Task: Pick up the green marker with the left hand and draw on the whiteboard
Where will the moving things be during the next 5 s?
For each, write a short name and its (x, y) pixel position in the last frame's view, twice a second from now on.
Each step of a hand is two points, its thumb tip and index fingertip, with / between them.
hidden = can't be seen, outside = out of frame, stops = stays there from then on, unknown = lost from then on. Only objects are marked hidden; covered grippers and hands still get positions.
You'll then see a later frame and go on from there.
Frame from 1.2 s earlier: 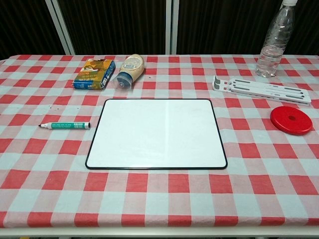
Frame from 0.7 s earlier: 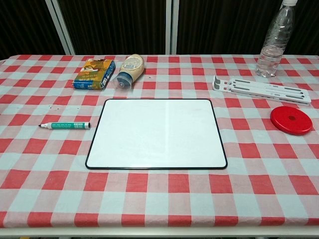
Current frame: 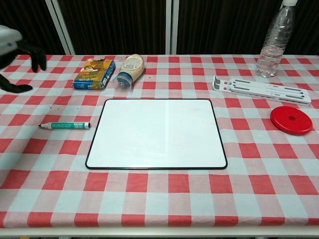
green marker: (65, 125) (65, 125) (65, 126) (65, 126) (67, 122) (97, 104) (137, 102) (145, 108) (164, 108) (171, 107) (150, 114)
left robot hand: (32, 88)/(44, 69) (74, 117)/(81, 107) (77, 127)/(82, 119) (76, 130)/(80, 121) (80, 125)/(83, 116) (109, 104)/(110, 94) (147, 102)/(149, 92) (155, 108)/(157, 98) (174, 108)/(175, 98) (181, 107)/(182, 97) (159, 114)/(160, 104)

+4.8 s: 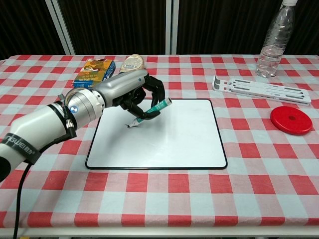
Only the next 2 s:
green marker: (151, 113) (153, 112) (161, 105) (105, 104) (79, 106)
left robot hand: (160, 113)/(161, 103) (162, 112)/(163, 102) (171, 105)/(173, 95) (115, 108)/(120, 99) (78, 101)/(95, 78)

